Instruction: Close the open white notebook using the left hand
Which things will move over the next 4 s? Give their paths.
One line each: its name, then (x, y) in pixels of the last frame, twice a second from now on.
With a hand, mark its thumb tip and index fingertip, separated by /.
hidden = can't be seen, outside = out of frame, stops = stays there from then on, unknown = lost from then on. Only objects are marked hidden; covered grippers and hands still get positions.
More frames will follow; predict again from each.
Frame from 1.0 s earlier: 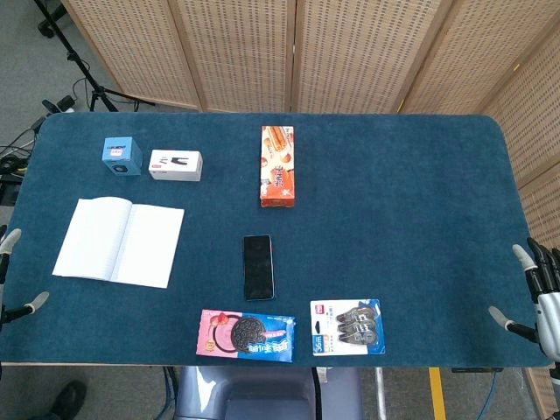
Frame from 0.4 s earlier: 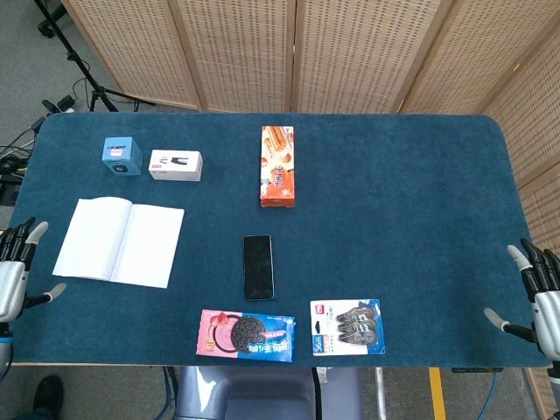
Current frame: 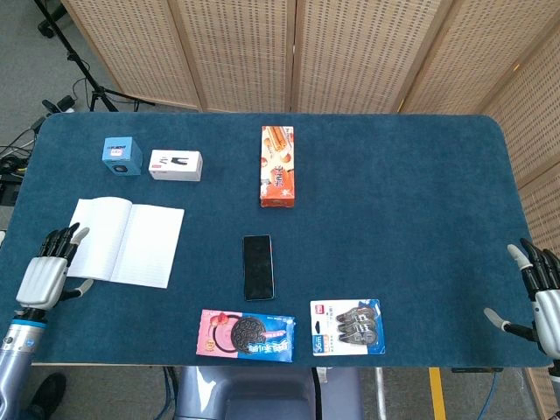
white notebook: (119, 241) (119, 241) (119, 241) (119, 241) (120, 239) (118, 235) (133, 232) (153, 236) (154, 238)
left robot hand: (92, 280)/(87, 228) (96, 283)/(95, 232) (94, 283)/(93, 233) (90, 279)/(88, 231) (86, 273)/(85, 227) (82, 266)/(83, 222) (102, 263)/(115, 228) (119, 270)/(145, 241) (116, 270)/(144, 239)

